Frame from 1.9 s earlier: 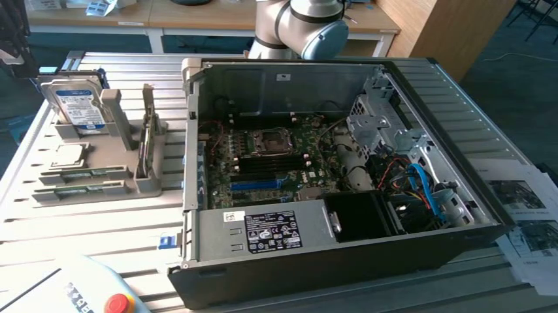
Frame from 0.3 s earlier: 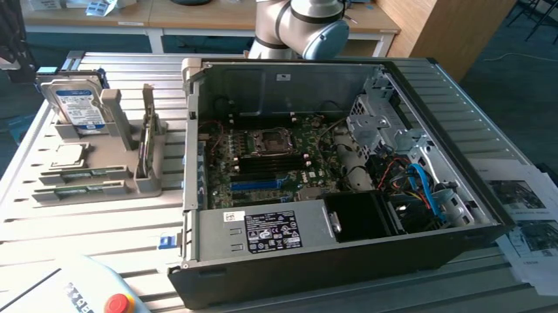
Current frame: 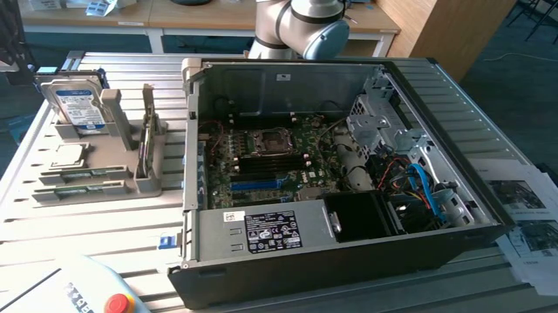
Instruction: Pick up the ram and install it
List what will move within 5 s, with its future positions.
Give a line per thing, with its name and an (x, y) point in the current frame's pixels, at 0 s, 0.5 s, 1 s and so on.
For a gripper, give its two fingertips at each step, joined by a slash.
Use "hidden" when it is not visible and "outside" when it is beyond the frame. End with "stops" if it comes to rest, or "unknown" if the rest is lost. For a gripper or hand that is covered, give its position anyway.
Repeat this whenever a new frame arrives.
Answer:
gripper: (46, 84)/(46, 84) (45, 85)/(45, 86) (45, 86)/(45, 86) (46, 88)/(46, 88) (48, 92)/(48, 92) (50, 95)/(50, 95) (51, 98)/(51, 98) (53, 101)/(53, 101) (54, 105)/(54, 105) (56, 108)/(56, 108) (57, 111)/(57, 112)

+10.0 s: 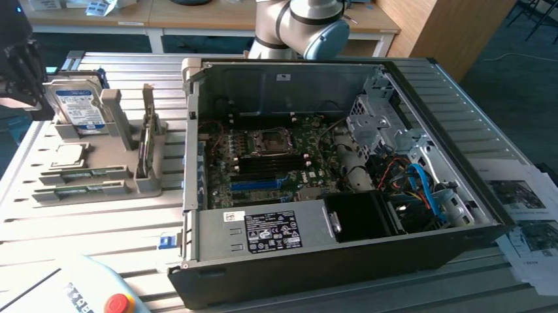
gripper: (62, 118)/(62, 118) (65, 122)/(65, 122) (67, 127)/(67, 127) (70, 131)/(70, 131) (72, 135)/(72, 135) (74, 139)/(74, 139) (76, 143)/(76, 143) (78, 146)/(78, 146) stops

